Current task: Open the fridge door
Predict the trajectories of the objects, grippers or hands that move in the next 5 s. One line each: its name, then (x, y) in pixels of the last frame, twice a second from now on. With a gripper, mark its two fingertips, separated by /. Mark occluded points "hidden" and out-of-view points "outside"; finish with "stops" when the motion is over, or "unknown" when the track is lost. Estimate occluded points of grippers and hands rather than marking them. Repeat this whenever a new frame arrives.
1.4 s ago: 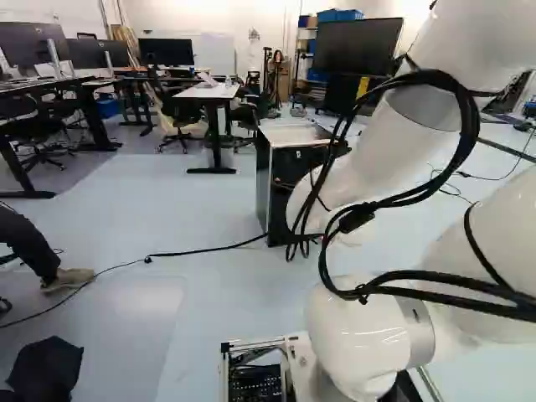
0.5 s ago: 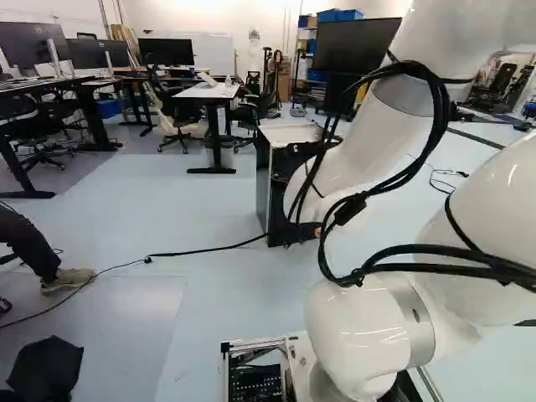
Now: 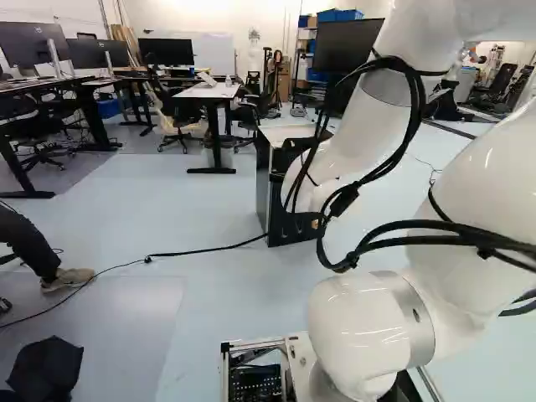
robot gripper: (306, 170)/(341, 170) (301, 166)/(332, 169) (296, 162)/(323, 168) (291, 158)/(315, 169) (286, 156)/(306, 171) (281, 156)/(297, 174) (274, 156)/(285, 179) (270, 159)/(277, 183) (270, 161)/(274, 187) stops

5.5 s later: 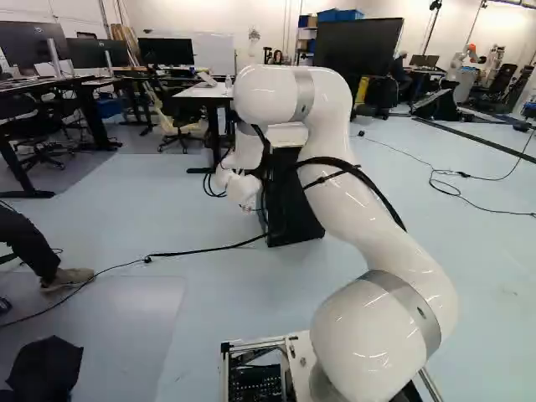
robot gripper: (271, 166)/(273, 191) (271, 163)/(273, 188) (271, 161)/(273, 186) (274, 158)/(276, 183) (275, 157)/(276, 183) (275, 157)/(276, 183) (275, 157)/(276, 183) (277, 157)/(278, 182) (279, 157)/(281, 182) stops

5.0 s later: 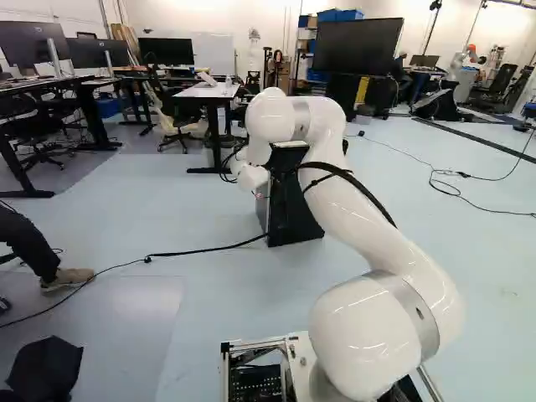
robot gripper: (283, 156)/(285, 181) (286, 157)/(288, 182) (288, 161)/(289, 186) (282, 163)/(283, 188) (275, 161)/(276, 186) (271, 158)/(273, 183) (271, 155)/(273, 180) (271, 153)/(273, 178) stops

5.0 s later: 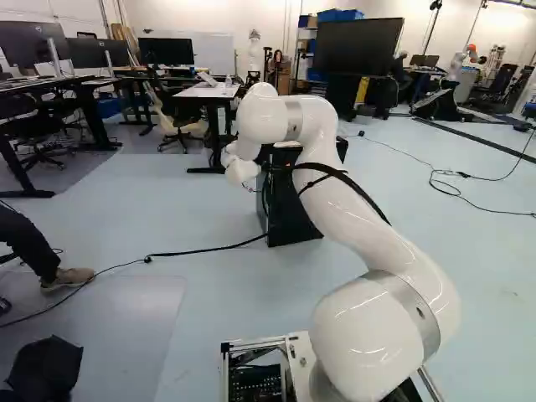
black mini fridge door: (302, 193) (302, 193) (307, 199) (312, 205) (321, 210) (328, 213) (330, 213) (331, 213) stops
black strap: (209, 249) (209, 249) (210, 249) (213, 250) (219, 262) (226, 270) (228, 271) (230, 272) stops
robot gripper: (275, 152)/(276, 177) (280, 152)/(282, 178) (286, 159)/(293, 184) (290, 173)/(308, 197) (307, 186)/(323, 211) (317, 189)/(337, 209) (318, 186)/(338, 209) (319, 184)/(339, 209) (322, 178)/(342, 205) (328, 171)/(347, 197) (335, 167)/(354, 191)

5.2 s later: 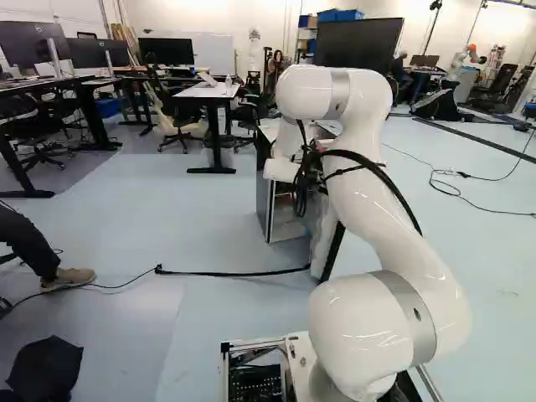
black mini fridge door: (337, 214) (344, 214) (352, 213) (356, 212) (361, 211) stops
black strap: (234, 274) (243, 278) (253, 280) (261, 282) (269, 284) stops
thin black cable: (79, 286) (81, 286) (86, 286) (90, 285) (93, 285) stops
robot gripper: (339, 166)/(358, 189) (356, 163)/(374, 187) (370, 161)/(389, 184) (380, 160)/(397, 183) (390, 159)/(405, 181) (389, 158)/(403, 181) (381, 157)/(394, 180) (372, 156)/(384, 180) (359, 155)/(371, 180) (353, 157)/(365, 181) (352, 157)/(363, 182)

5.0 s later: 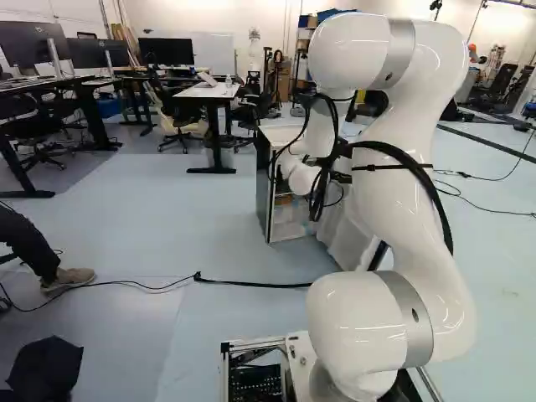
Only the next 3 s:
robot gripper: (352, 157)/(363, 182) (353, 157)/(365, 180) (348, 156)/(366, 176) (332, 157)/(356, 172) (320, 166)/(352, 171) (316, 176)/(352, 175) (314, 181)/(352, 180)

